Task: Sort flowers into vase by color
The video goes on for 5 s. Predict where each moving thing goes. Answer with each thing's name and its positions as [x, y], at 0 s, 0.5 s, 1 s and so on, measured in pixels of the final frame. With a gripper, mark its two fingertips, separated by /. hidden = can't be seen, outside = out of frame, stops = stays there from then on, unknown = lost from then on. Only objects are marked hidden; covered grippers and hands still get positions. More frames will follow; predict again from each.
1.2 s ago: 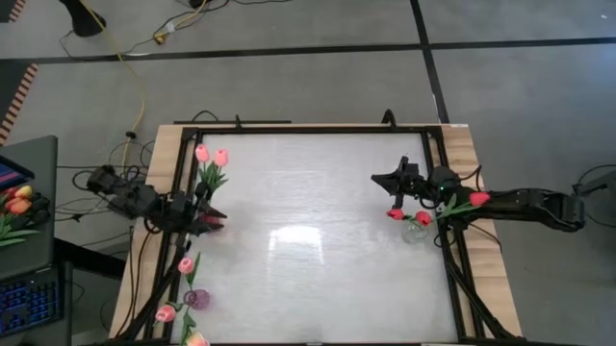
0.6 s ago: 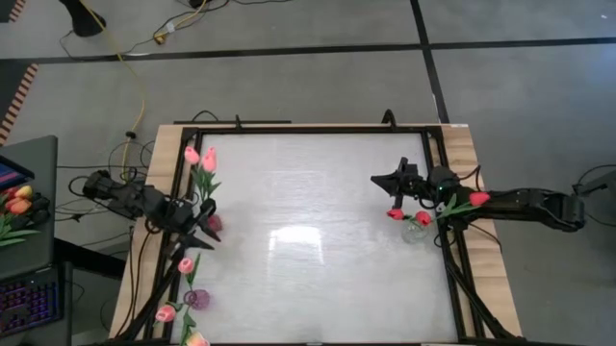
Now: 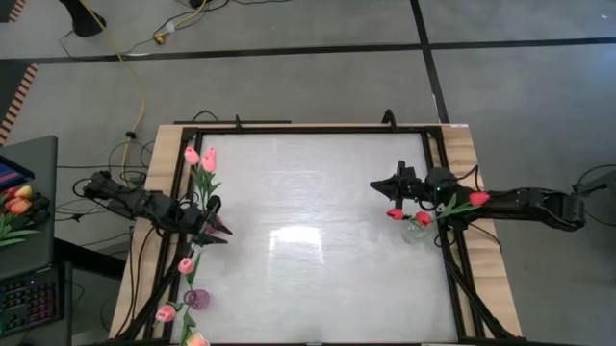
robot's left gripper: [231, 237]/[228, 243] [235, 228]/[232, 235] stops

